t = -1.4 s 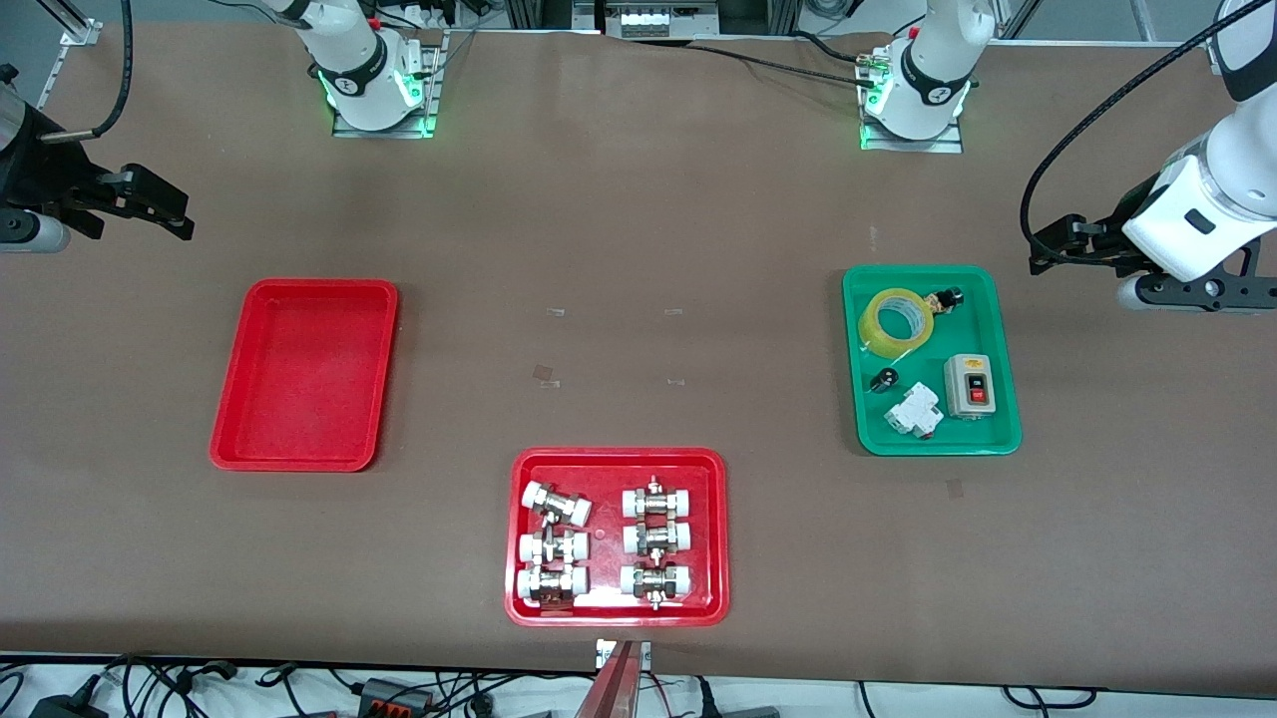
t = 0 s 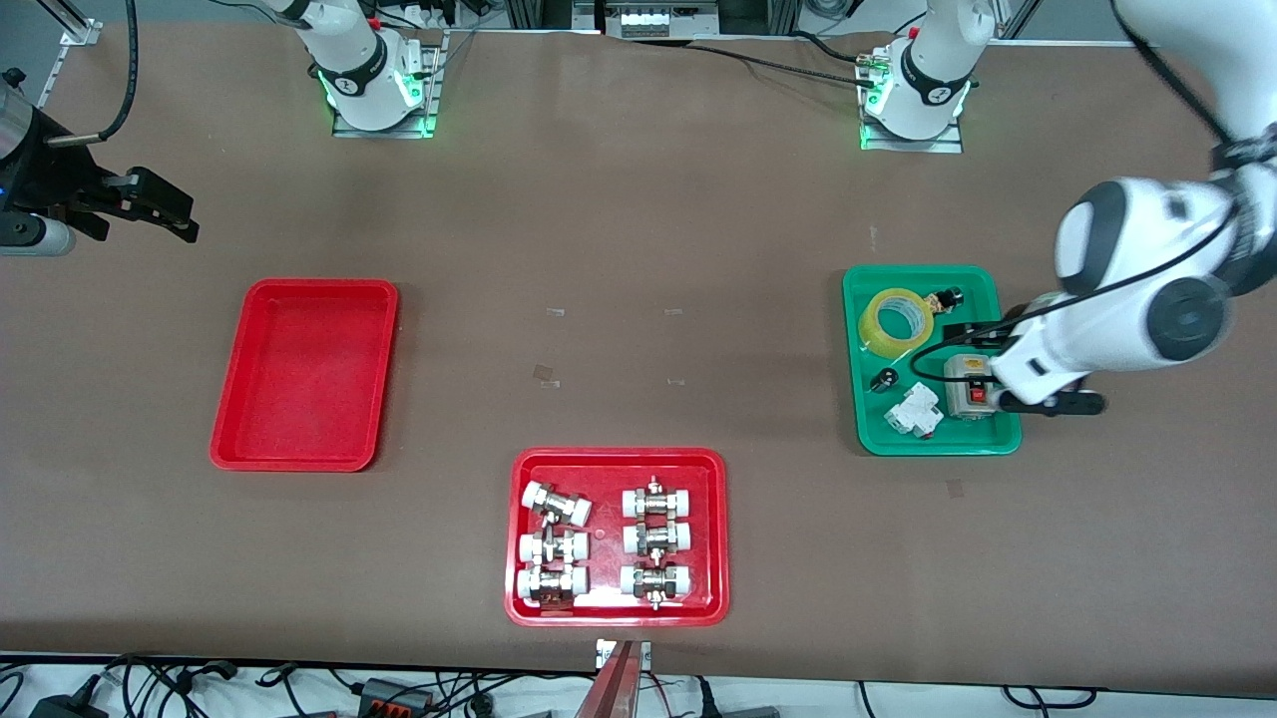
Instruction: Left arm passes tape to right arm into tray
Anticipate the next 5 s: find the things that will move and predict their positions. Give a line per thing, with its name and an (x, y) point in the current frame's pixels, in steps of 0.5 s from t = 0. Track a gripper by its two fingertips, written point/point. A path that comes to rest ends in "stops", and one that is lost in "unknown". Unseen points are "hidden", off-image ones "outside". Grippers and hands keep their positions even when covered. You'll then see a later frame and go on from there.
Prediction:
yellow tape roll: (896, 321) (896, 321) (896, 321) (896, 321) (892, 321) (877, 319) (859, 316) (842, 313) (699, 334) (569, 355) (518, 357)
left gripper: (198, 237)/(194, 209) (198, 237)/(194, 209) (198, 237)/(194, 209) (198, 237)/(194, 209) (198, 237)/(194, 209) (198, 238)/(194, 210) (199, 239)/(195, 211) (199, 239)/(195, 211) (246, 252)/(242, 227) (334, 259)/(334, 244) (374, 340)/(400, 312)
right gripper: (944, 341)/(946, 327) (911, 332)/(914, 318) (886, 325)/(890, 311) (886, 325)/(890, 313) (897, 321)/(901, 311) (889, 317)/(893, 306) (880, 313)/(882, 299) (870, 309)/(872, 293) (725, 326)/(720, 311) (593, 345)/(585, 333) (540, 345)/(532, 335)

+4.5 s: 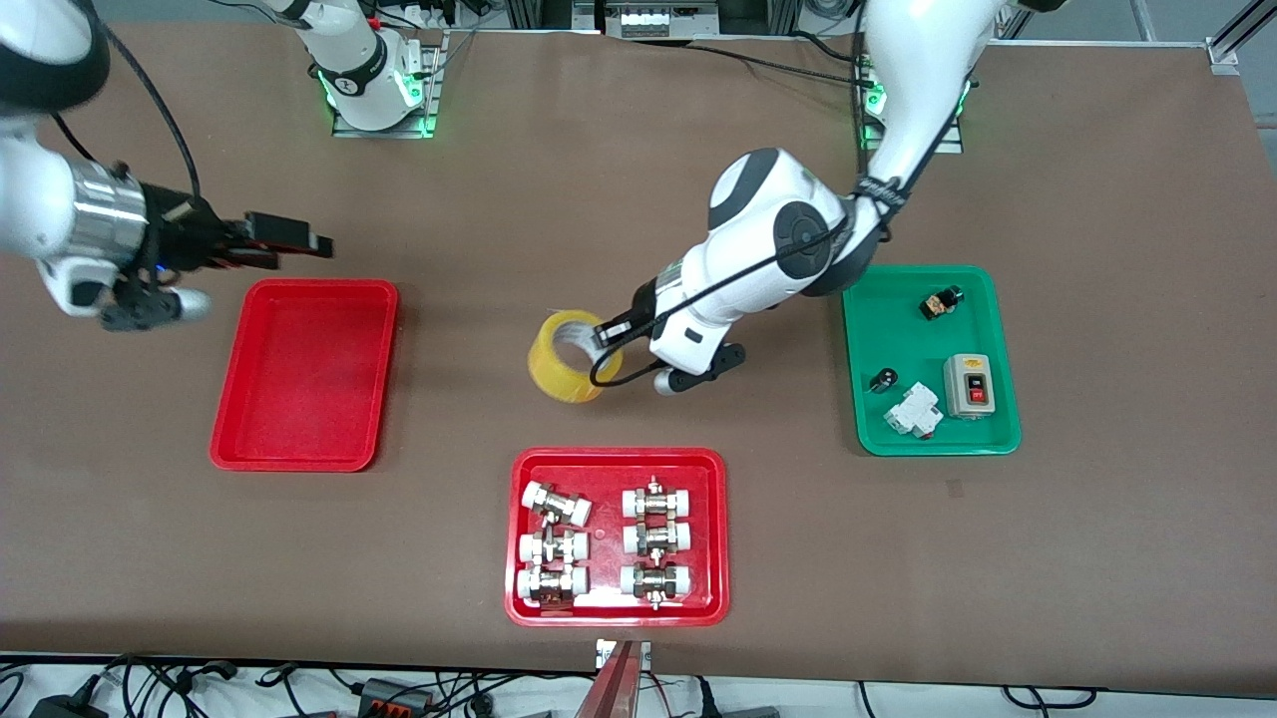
yellow tape roll: (573, 355) (520, 357) (505, 363) (503, 365) (499, 368) (492, 373) (427, 376) (366, 379) (339, 383) (311, 386) (305, 388)
left gripper: (331, 253)/(329, 239) (370, 337)/(395, 309) (434, 368)/(464, 332) (458, 367)/(479, 342) (474, 365)/(488, 350) (472, 366)/(484, 355) (408, 369)/(420, 359) (345, 371)/(357, 360) (316, 372)/(329, 359) (288, 373)/(301, 357) (258, 343)/(267, 323)
right gripper: (597, 345)/(589, 333) (542, 345)/(534, 335) (525, 349)/(518, 339) (523, 350)/(514, 341) (523, 356)/(512, 348) (533, 381)/(521, 371) (616, 395)/(602, 383) (754, 386)/(742, 370) (895, 362)/(888, 342) (1037, 338)/(1034, 315) (1062, 325)/(1062, 300)

